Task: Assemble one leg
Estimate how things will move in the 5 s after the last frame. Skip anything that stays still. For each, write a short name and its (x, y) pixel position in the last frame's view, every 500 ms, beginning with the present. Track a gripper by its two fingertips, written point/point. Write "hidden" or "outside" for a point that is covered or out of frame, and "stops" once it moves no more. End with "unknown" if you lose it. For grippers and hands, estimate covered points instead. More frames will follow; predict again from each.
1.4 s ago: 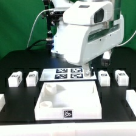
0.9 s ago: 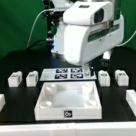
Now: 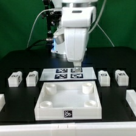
white square tabletop: (68, 101) (68, 100) (68, 100) (68, 100) (68, 100) (71, 101) (85, 105) (100, 108) (102, 108) stops
gripper: (77, 71)/(79, 62) (70, 84)/(71, 74) (68, 89)/(69, 81) (69, 86)/(69, 85) (69, 86)/(69, 85) (71, 87)/(71, 86) (93, 91)/(92, 90) (97, 93)/(97, 92) (97, 94)/(96, 93) (98, 98)/(95, 89) (98, 98)/(95, 89)

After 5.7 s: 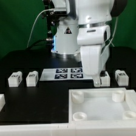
white table leg with tags: (122, 78) (122, 78) (122, 78) (122, 78) (122, 78) (122, 78) (122, 78) (124, 78) (125, 78) (126, 78) (127, 74)
gripper: (99, 84)/(103, 77) (114, 72)/(130, 66) (114, 72)/outside (117, 73)/outside (116, 71)/outside (113, 73)/(133, 72) (118, 75)/outside (118, 77)/(135, 76) (123, 77)/(131, 76) (123, 77)/(131, 76) (122, 73)/(131, 72)

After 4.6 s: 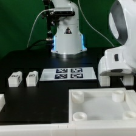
white table leg with tags: (127, 78) (127, 73) (128, 68) (129, 62) (119, 75) (126, 79) (126, 88) (130, 94) (132, 97) (134, 98) (132, 99)
gripper: (123, 77)/(131, 76) (121, 71)/(130, 70) (120, 56)/(131, 54) (121, 64)/(132, 62) (112, 73)/(124, 71) (119, 76)/(131, 74) (118, 84)/(131, 83) (121, 90)/(134, 89) (126, 94)/outside (128, 93)/outside (124, 95)/outside

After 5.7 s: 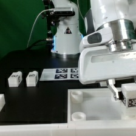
white table leg with tags: (130, 102) (129, 101) (127, 101) (127, 101) (127, 101) (127, 101) (127, 101) (128, 101) (129, 101) (130, 102) (130, 102)
gripper: (123, 100)/(135, 98) (118, 101)/outside (115, 102)/outside (115, 102)/outside (111, 93)/outside (111, 94)/outside (112, 99)/outside (120, 98)/(134, 95) (124, 95)/outside (127, 93)/(132, 100) (126, 91)/outside

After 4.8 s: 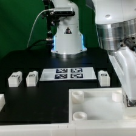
gripper: (128, 93)/(131, 100) (128, 90)/outside (118, 96)/outside (117, 98)/outside (127, 95)/outside (132, 96)/outside (132, 95)/outside (122, 96)/outside (117, 98)/outside (121, 99)/outside (122, 97)/(134, 101)

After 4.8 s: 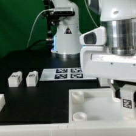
gripper: (122, 99)/outside (125, 95)/(128, 101) (126, 95)/(126, 102) (120, 93)/(134, 104) (117, 97)/outside (123, 99)/outside (128, 96)/outside (134, 96)/(135, 103) (133, 93)/outside (120, 95)/outside (118, 99)/outside

